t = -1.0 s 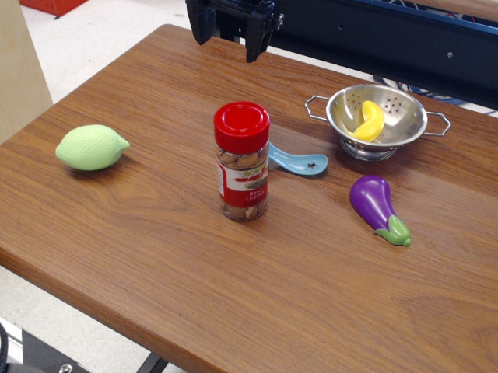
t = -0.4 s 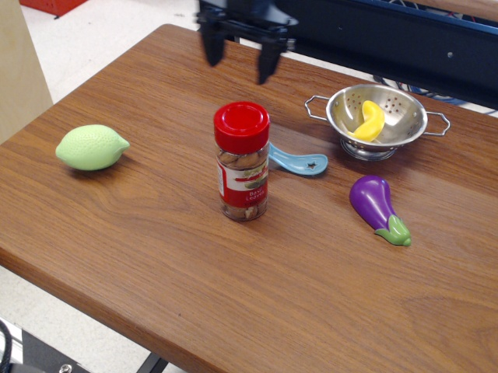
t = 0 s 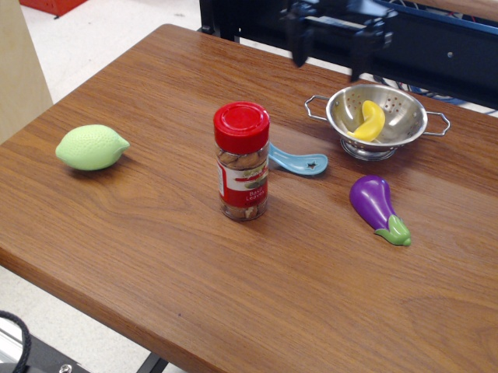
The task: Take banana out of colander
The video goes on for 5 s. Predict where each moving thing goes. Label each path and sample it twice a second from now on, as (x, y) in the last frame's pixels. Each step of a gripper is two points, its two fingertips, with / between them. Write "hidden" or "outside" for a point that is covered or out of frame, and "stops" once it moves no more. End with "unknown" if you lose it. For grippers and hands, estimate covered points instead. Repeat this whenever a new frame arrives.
yellow toy banana: (370, 124) (370, 124) (370, 124) (370, 124) (371, 125) (374, 114) (387, 68) (367, 112) (332, 184) (280, 245) (261, 256)
black robot gripper: (299, 66)/(355, 81) (327, 81)/(384, 97) (343, 103)/(399, 120) (345, 123)/(396, 138) (356, 134)/(385, 143) (359, 123)/(389, 133) (372, 76)/(406, 84) (353, 119)/(387, 131) (319, 189)/(348, 207) (271, 254)/(293, 275) (253, 263)/(272, 284)

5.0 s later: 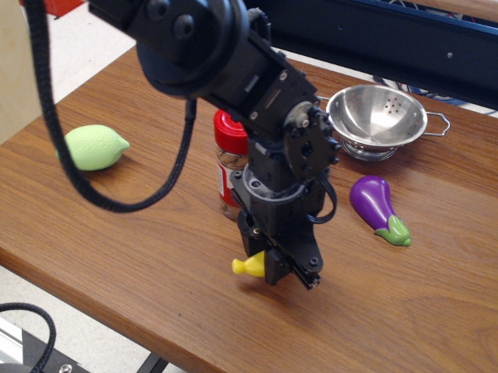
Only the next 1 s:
black robot gripper: (253, 263)/(272, 284) (239, 212)/(276, 247) (250, 155)/(300, 197)

